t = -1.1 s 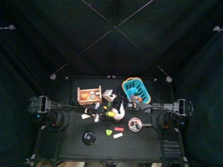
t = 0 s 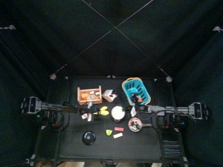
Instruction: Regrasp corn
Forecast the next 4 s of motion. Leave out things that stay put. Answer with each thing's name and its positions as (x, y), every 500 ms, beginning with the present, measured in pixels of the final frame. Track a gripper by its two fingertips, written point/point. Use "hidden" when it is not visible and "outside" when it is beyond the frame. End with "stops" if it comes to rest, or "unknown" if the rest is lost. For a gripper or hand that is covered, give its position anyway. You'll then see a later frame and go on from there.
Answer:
small dark green toy vegetable: (123, 109) (126, 111) hidden hidden (137, 113) hidden hidden hidden (137, 113)
robot's right gripper: (123, 110)/(123, 110) (128, 109)/(128, 109) (137, 100)/(137, 100) (137, 101)/(140, 99) (137, 101)/(140, 99) (130, 104)/(132, 101) (121, 117)/(120, 113) (117, 119)/(116, 114) (111, 120)/(111, 114)

